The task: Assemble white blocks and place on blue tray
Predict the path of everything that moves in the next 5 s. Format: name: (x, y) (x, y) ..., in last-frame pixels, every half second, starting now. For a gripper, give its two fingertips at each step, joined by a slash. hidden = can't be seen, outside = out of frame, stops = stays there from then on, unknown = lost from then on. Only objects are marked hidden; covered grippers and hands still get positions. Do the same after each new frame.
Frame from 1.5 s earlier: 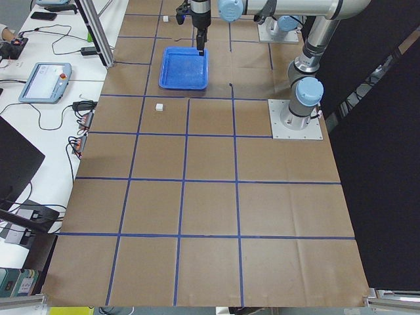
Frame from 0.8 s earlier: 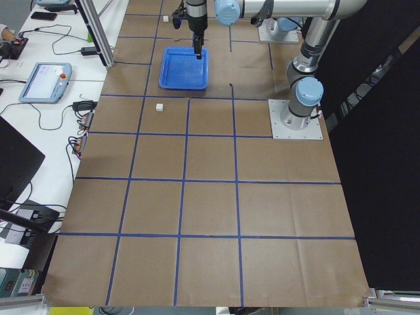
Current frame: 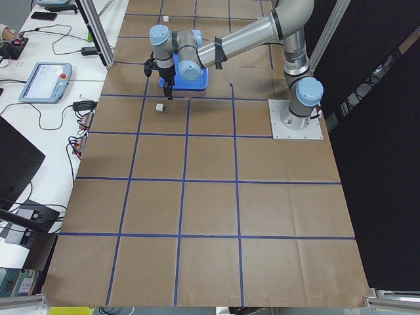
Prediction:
small white block: (159, 107) (159, 107) (159, 107) (162, 103) (170, 89) (179, 76) (185, 66) stops
robot's left gripper: (170, 100)/(172, 87) (162, 111)/(164, 99) (162, 113)/(164, 103) (162, 112)/(163, 107) (162, 106)/(164, 101) (176, 79)/(179, 76) (183, 70)/(189, 69) (182, 71)/(188, 71) (183, 71)/(190, 71) (178, 64)/(193, 63) (183, 50)/(200, 48)
robot's right gripper: outside outside outside outside outside (171, 8)/(158, 7) (173, 19)/(161, 19) (173, 21)/(162, 20) (169, 20)/(164, 20) (168, 14)/(163, 14) (172, 15)/(167, 15)

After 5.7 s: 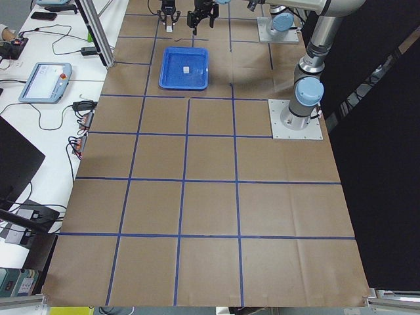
small white block: (169, 28) (174, 41) (179, 54) (183, 63) (185, 64) (186, 65) stops
robot's right gripper: (172, 34)/(167, 34) (174, 51)/(168, 50) (182, 66)/(177, 65) (186, 66)/(180, 65) (188, 67)/(182, 66) (190, 69)/(184, 68) stops

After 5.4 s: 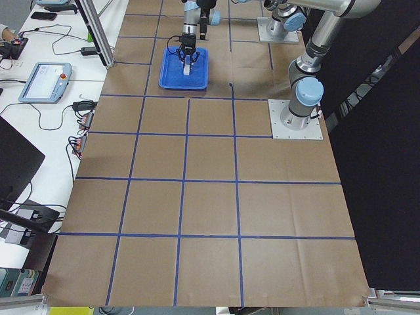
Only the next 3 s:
robot's right gripper: (190, 71)/(185, 70) (192, 71)/(184, 69) (193, 70)/(182, 68) (193, 67)/(180, 65) (194, 57)/(182, 54) (191, 36)/(182, 32) (188, 10)/(182, 4)

